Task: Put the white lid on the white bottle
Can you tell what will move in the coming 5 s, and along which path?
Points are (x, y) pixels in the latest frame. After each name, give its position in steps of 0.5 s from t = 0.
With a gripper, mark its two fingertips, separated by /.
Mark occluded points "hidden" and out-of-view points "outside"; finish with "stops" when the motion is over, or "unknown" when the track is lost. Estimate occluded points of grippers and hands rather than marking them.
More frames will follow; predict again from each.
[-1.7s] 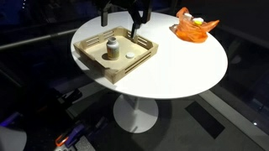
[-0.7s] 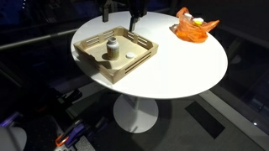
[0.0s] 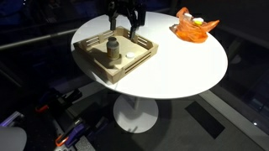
white lid: (130, 55) (130, 55) (130, 55) (130, 55) (130, 55) (130, 55) (130, 55) (130, 56) (131, 54) (134, 48) (133, 38)
wooden tray: (116, 53) (116, 53) (116, 53) (116, 53) (116, 53) (116, 53) (116, 53) (118, 54) (122, 52) stops
gripper: (131, 39)/(114, 31) (129, 41)/(116, 34) (131, 39)/(118, 32) (132, 41)/(119, 34) (129, 46)/(118, 39) (128, 53)/(118, 46) (131, 58)/(121, 51) (132, 58)/(124, 52) (133, 57)/(128, 54) (137, 52)/(132, 48) (137, 42)/(131, 39)

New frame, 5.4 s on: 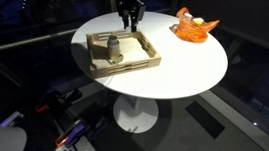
white lid: (129, 29) (120, 27) (112, 29) (109, 31) (110, 32) (110, 34) (111, 36) (112, 36) stops
gripper: (133, 32)/(127, 30) (124, 31)/(117, 28) (116, 32)/(109, 29) (113, 34)/(106, 32) (114, 35)/(107, 32) (114, 38)/(107, 35) (115, 39)/(109, 36) (116, 39)/(109, 36) stops

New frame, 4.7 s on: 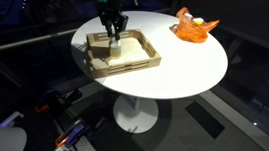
gripper: (117, 40)/(110, 37) (117, 41)/(110, 38) (116, 43)/(110, 39) (114, 43)/(110, 39) (113, 42)/(110, 38) (112, 42)/(111, 37) (112, 42)/(112, 37) (113, 41)/(112, 32) (119, 38)/(112, 30) (120, 38)/(109, 31) (118, 40)/(109, 34)

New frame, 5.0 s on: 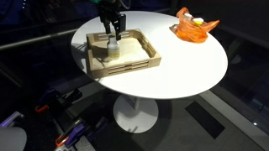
gripper: (118, 40)/(109, 34) (117, 41)/(110, 36) (117, 41)/(111, 37) (118, 40)/(113, 37) (118, 41)/(113, 37) (118, 41)/(113, 37) (118, 41)/(113, 37) (118, 41)/(113, 37) (116, 47)/(109, 41) (116, 52)/(106, 42) (118, 44)/(107, 35)

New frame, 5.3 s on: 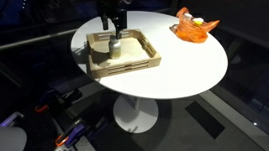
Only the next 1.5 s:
gripper: (118, 39)/(106, 31) (124, 28)/(109, 21) (130, 15)/(113, 9) (130, 16)/(113, 10)

